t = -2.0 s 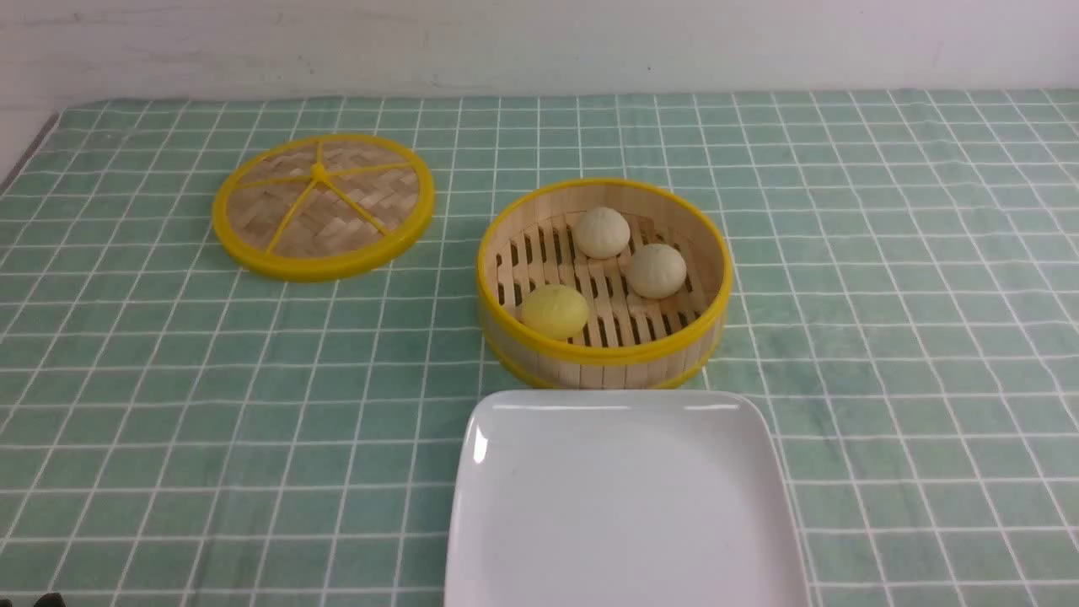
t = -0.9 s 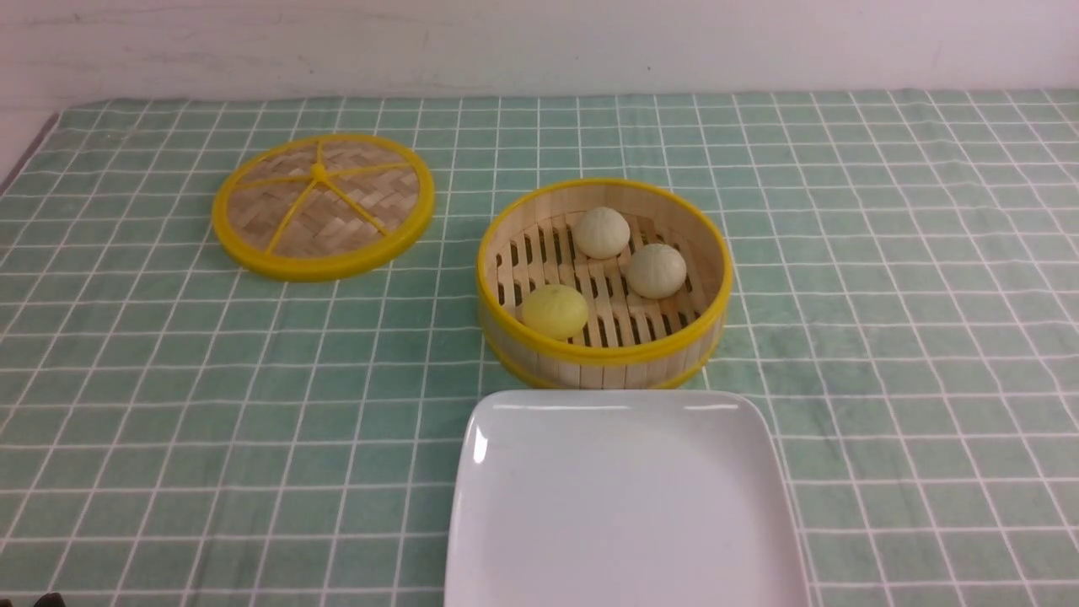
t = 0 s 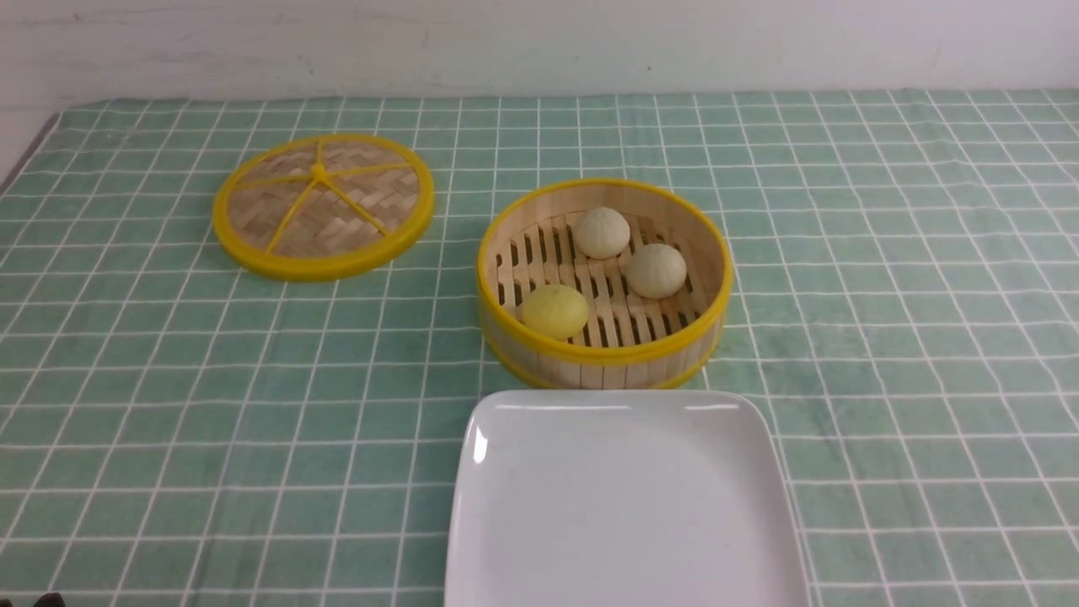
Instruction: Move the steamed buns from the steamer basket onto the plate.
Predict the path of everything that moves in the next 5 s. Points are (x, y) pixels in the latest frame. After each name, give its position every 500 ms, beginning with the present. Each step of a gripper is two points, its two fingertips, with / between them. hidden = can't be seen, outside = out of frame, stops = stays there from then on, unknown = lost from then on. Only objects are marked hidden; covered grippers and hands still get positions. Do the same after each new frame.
robot's left gripper: outside outside (32, 587)/(72, 576) outside/(15, 493) outside (9, 302)/(78, 311) (184, 272)/(244, 279) (262, 280)/(308, 289) (272, 291)/(317, 302) (269, 302)/(314, 316) (266, 300)/(311, 313)
robot's right gripper: outside outside outside outside outside (1033, 232)/(1063, 210) (914, 140)/(933, 124) (727, 209)/(744, 183) (666, 251)/(685, 226) (641, 267)/(661, 245) (654, 262)/(655, 261)

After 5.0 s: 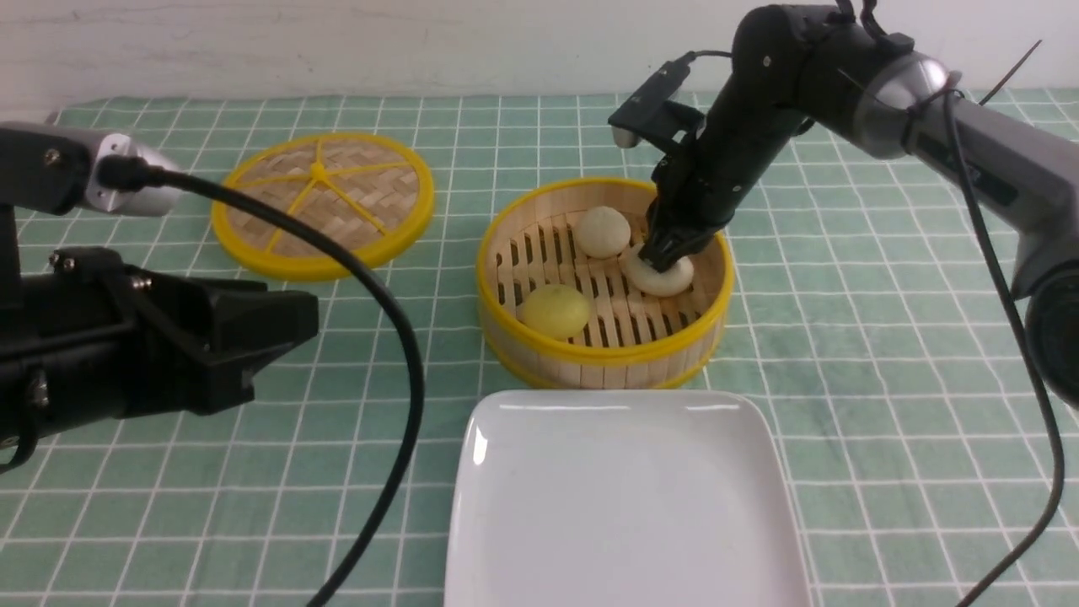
white steamed bun: (659, 270) (683, 346) (707, 422) (725, 484) (716, 492) (708, 500) (701, 506) stops
white steamed bun: (600, 231) (600, 231) (600, 231) (600, 231) (600, 231) (600, 231) (600, 231) (599, 231) (608, 202) (631, 140) hidden
robot's left gripper: (266, 300)/(311, 313) (250, 284)/(297, 296) (248, 282)/(295, 293) (248, 281)/(295, 293) (254, 286)/(300, 298) (259, 291)/(305, 303) (263, 295)/(308, 308) stops
robot's right gripper: (654, 262)/(655, 261) (673, 80)/(675, 79) (718, 270)/(720, 270) (711, 467)/(712, 466) (696, 472)/(707, 460) (635, 241)/(676, 205) (607, 172)/(642, 152) (595, 238)/(626, 219) (609, 216)/(611, 215) (650, 58)/(651, 57) outside

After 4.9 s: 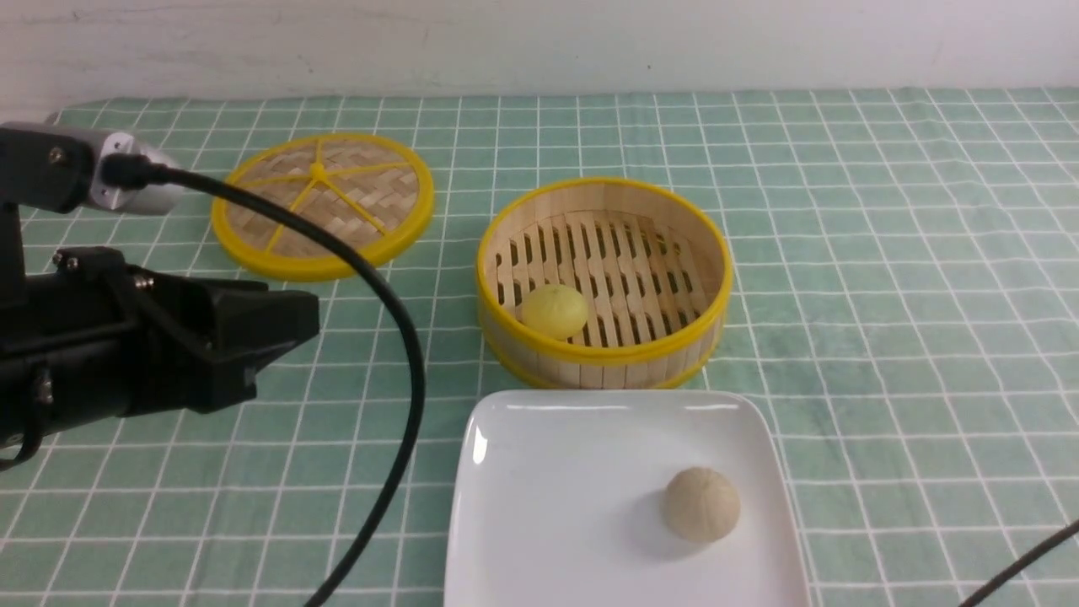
white steamed bun: hidden (742, 66) (653, 363) (612, 477) (614, 482) (624, 497) stops
robot's left gripper: (267, 299)/(312, 312) (279, 312)/(323, 327) (282, 316)/(326, 331) (288, 323)/(330, 338) (292, 328)/(334, 343) (296, 329)/(338, 346) (345, 223)/(379, 234) (476, 214)/(507, 237) (521, 235)/(553, 257) (525, 269)/(555, 290) (533, 287)/(563, 306)
robot's right gripper: outside (765, 52)/(766, 52) (693, 414)/(694, 413) (616, 466)/(616, 465) (617, 484)/(626, 469) (600, 410)/(635, 351) (802, 176)/(864, 104) (956, 149)/(1034, 67) stops

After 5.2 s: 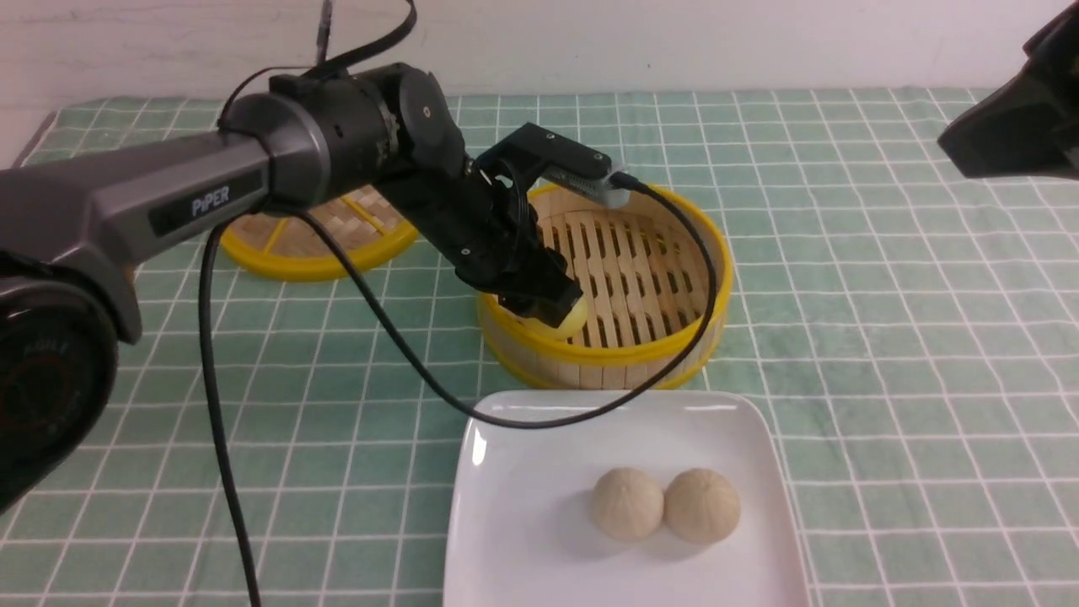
yellow steamed bun: (553, 312) (557, 311) (542, 247) (505, 198) (489, 322) (478, 449) (526, 481) (526, 506) (523, 513) stops
robot's left gripper: (534, 296)/(564, 315) (550, 301)/(571, 312) (556, 221)/(558, 222) (467, 193)/(470, 194) (488, 315)/(491, 316) (463, 437)/(466, 439) (521, 463)/(523, 465) (520, 496)/(522, 497) (509, 492)/(535, 506) (526, 349)/(578, 376) (345, 120)/(414, 154)
robot's right gripper: (958, 150)/(1036, 69) (958, 150)/(1036, 69) (957, 151)/(1034, 70) (957, 151)/(1034, 70) (957, 151)/(1034, 70) (948, 155)/(1024, 76) (948, 155)/(1023, 76) (932, 163)/(1005, 86) (931, 164)/(1004, 87) (923, 168)/(994, 92) (923, 168)/(994, 92)

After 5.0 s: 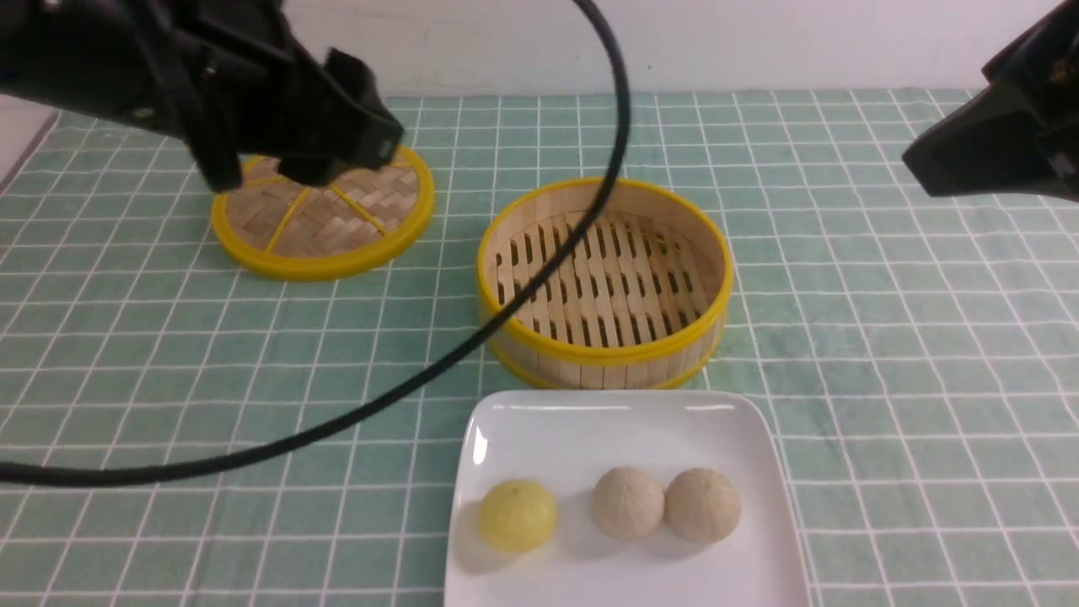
robot's left gripper: (321, 108)/(392, 142) outside/(73, 10) outside outside outside outside outside outside outside outside outside
robot's right gripper: (923, 168)/(994, 92) (932, 155)/(1007, 77) outside outside outside outside outside outside outside stops

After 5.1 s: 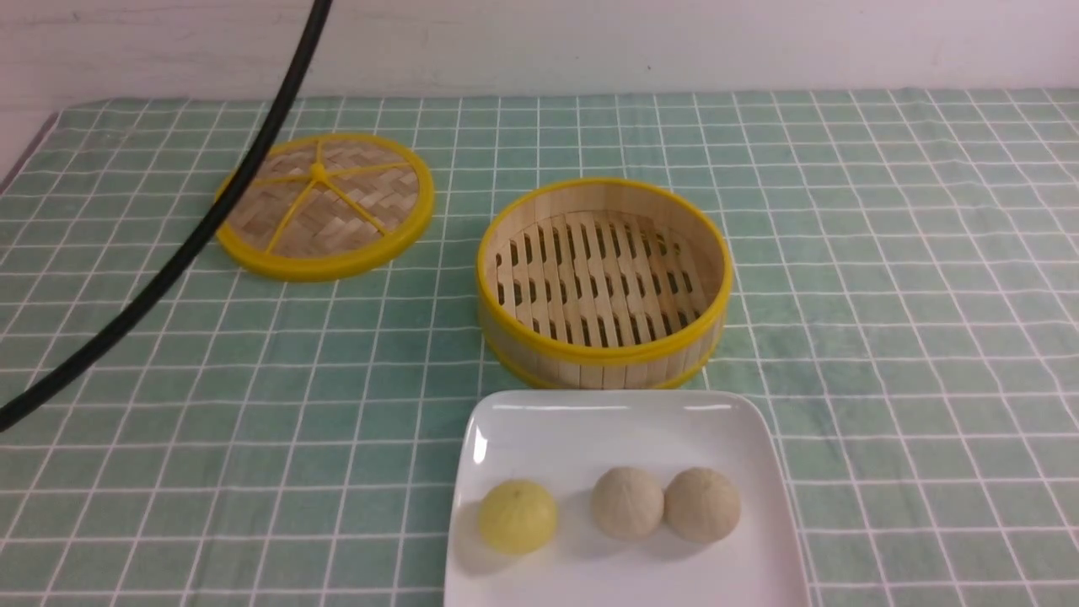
robot's left gripper: outside (41, 292)/(112, 291) outside/(38, 529) outside/(0, 605) outside outside outside stops

